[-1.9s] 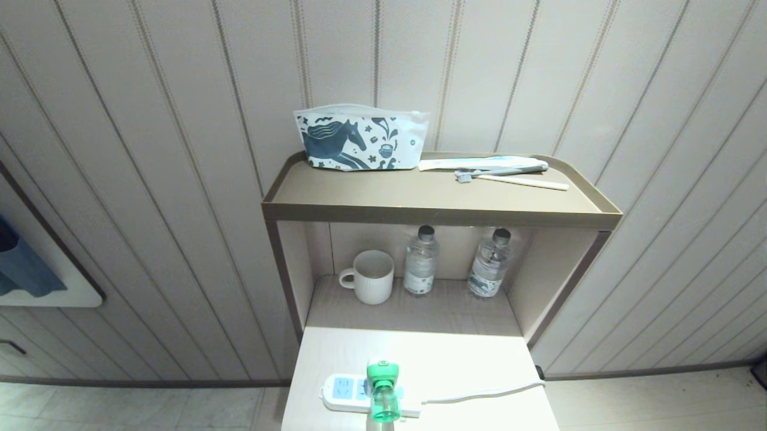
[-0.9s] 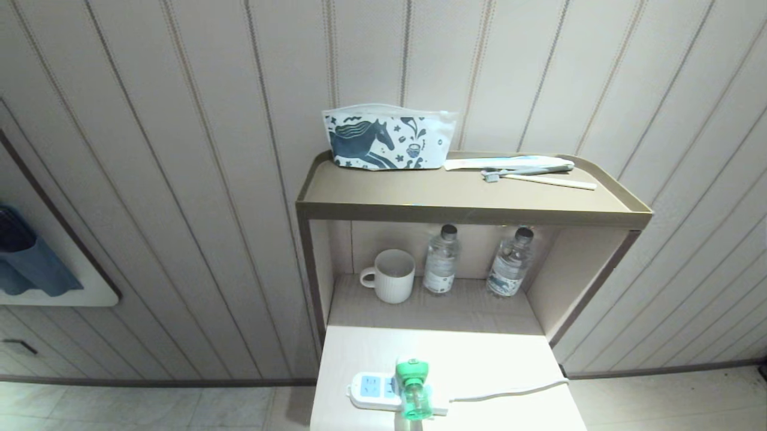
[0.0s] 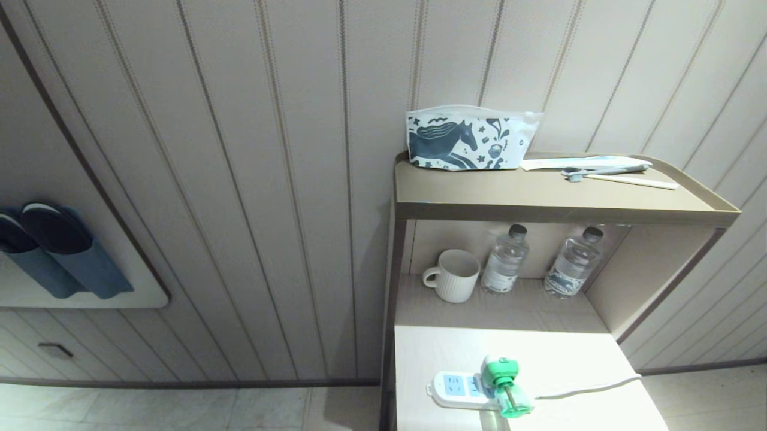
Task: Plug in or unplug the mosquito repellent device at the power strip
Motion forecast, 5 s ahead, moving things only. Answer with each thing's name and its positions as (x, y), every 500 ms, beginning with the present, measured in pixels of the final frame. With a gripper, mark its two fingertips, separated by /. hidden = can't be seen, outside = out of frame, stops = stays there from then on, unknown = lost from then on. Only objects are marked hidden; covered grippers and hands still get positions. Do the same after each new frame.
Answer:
robot's right gripper: outside outside outside outside (652, 413)/(654, 412) (549, 376)/(572, 375) (517, 397)/(568, 392) (488, 397)/(544, 391) (478, 391)/(535, 384) (474, 391)/(532, 384) (475, 389)/(523, 383)

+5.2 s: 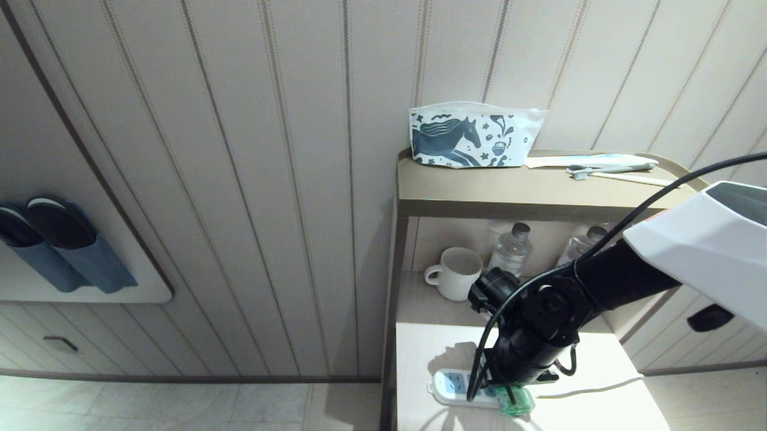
white and blue power strip: (481, 389) (480, 389) (478, 389) (471, 388) stops
robot's left gripper: outside outside outside (187, 374)/(188, 375) (323, 398)/(324, 400) (410, 406)/(411, 407) (444, 404)/(445, 405) (437, 398)/(438, 399) (438, 398)/(439, 399) (440, 400)/(441, 401) (429, 378)/(430, 378)
robot's right gripper: (482, 389)/(515, 385) (481, 388)/(510, 384) (480, 388)/(509, 384) (473, 386)/(502, 381) (466, 384)/(495, 379) (466, 384)/(494, 379) (467, 385)/(495, 380) (468, 386)/(496, 381) (467, 386)/(495, 381) (469, 388)/(491, 381) (477, 393)/(500, 386)

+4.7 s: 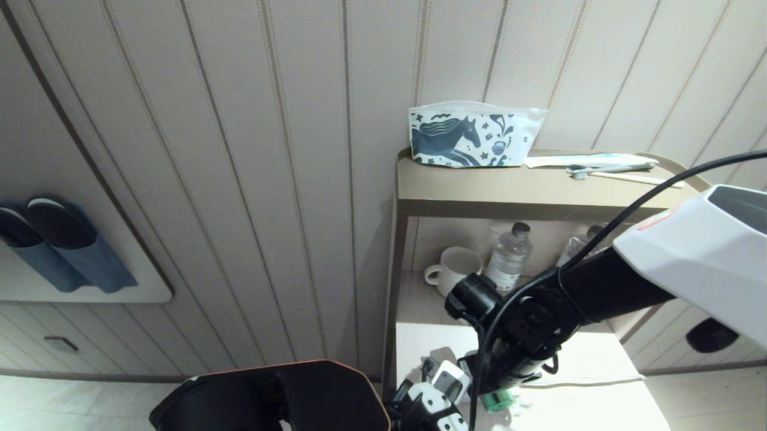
green mosquito repellent device: (493, 378) (493, 377) (495, 374) (497, 369) (499, 366) (502, 360) (513, 361) (528, 364) (532, 362) (531, 359) (555, 346)
robot's left gripper: (439, 395)/(440, 395) (427, 375)/(429, 376) (431, 381)/(432, 382) (432, 385)/(433, 386) (433, 382)/(434, 383) (430, 359)/(431, 360) (364, 328)/(365, 328) (206, 311)/(208, 312) (26, 327)/(29, 327) outside outside
robot's right gripper: (473, 391)/(496, 383) (478, 394)/(501, 386) (473, 383)/(495, 377) (476, 377)/(499, 369) (480, 381)/(502, 374) (483, 368)/(506, 361) (496, 371)/(521, 364) (509, 375)/(535, 368) (510, 374)/(537, 367) (509, 370)/(536, 364) (514, 356)/(542, 351)

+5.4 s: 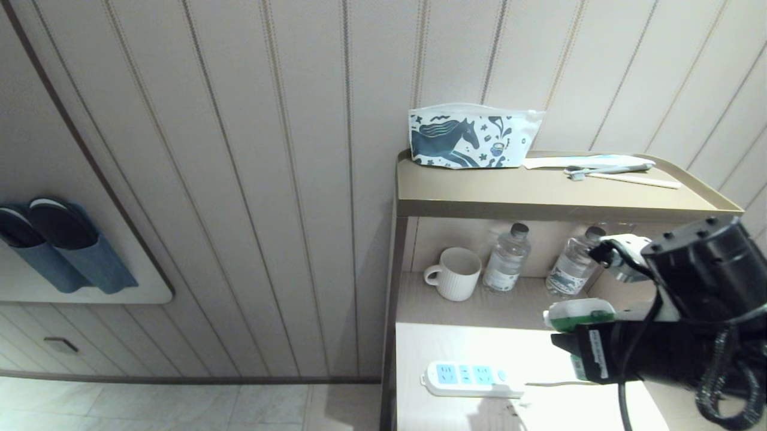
green mosquito repellent device: (582, 334) (675, 317) (740, 322) (745, 318) (750, 312) (756, 306) (758, 306) (757, 306) (754, 305) (750, 304) (729, 296)
white and blue power strip: (475, 381) (475, 381) (475, 381) (475, 378) (480, 369) (491, 349) (505, 322) (514, 307) stops
robot's right gripper: (553, 343)/(583, 338) (634, 314)/(673, 312) (703, 319)/(749, 318) (709, 316)/(755, 315) (713, 313)/(760, 313) (724, 303)/outside (724, 304)/outside (731, 306)/outside (732, 295)/outside (711, 303)/(757, 303) (694, 291)/(739, 293)

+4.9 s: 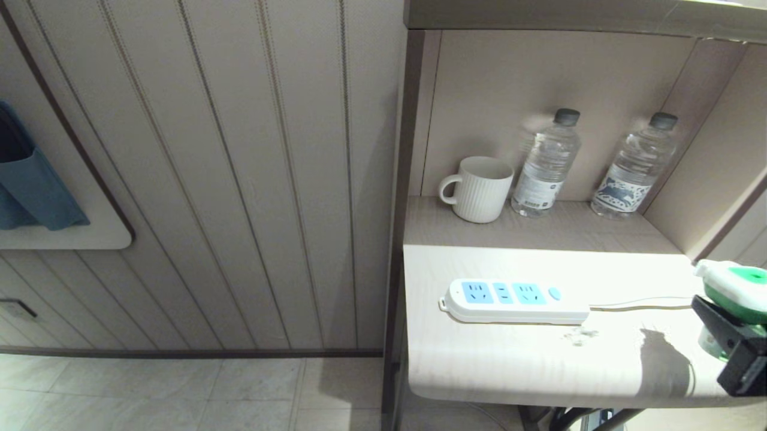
green mosquito repellent device: (730, 303) (726, 278) (716, 235) (666, 241) (648, 246) (642, 248) (641, 244) (637, 237) (632, 233) stops
robot's right gripper: (692, 300)/(737, 300) (692, 275)/(737, 280) (679, 223)/(719, 231) (631, 231)/(664, 236) (612, 240)/(643, 245) (611, 239)/(642, 243) (611, 237)/(642, 241) (611, 231)/(642, 235) (604, 224)/(633, 228) stops

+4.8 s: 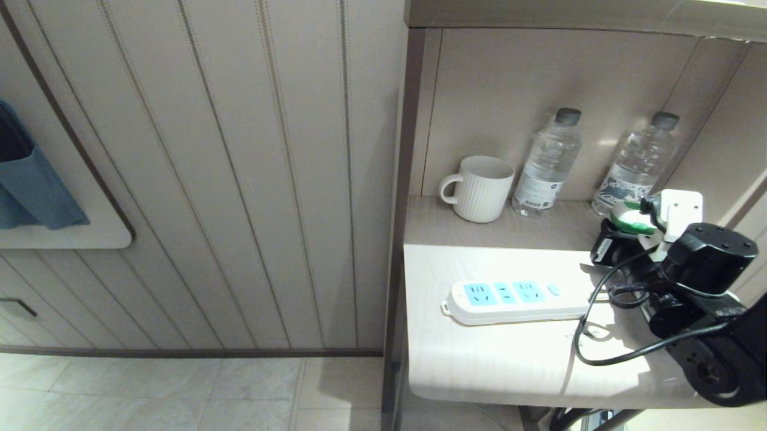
robot's right gripper: (600, 224)/(630, 228) (599, 225)/(628, 229) (597, 226)/(626, 230) (595, 229)/(623, 233) (585, 227)/(634, 234) (586, 222)/(650, 231) (610, 213)/(690, 223) (709, 170)/outside outside outside outside

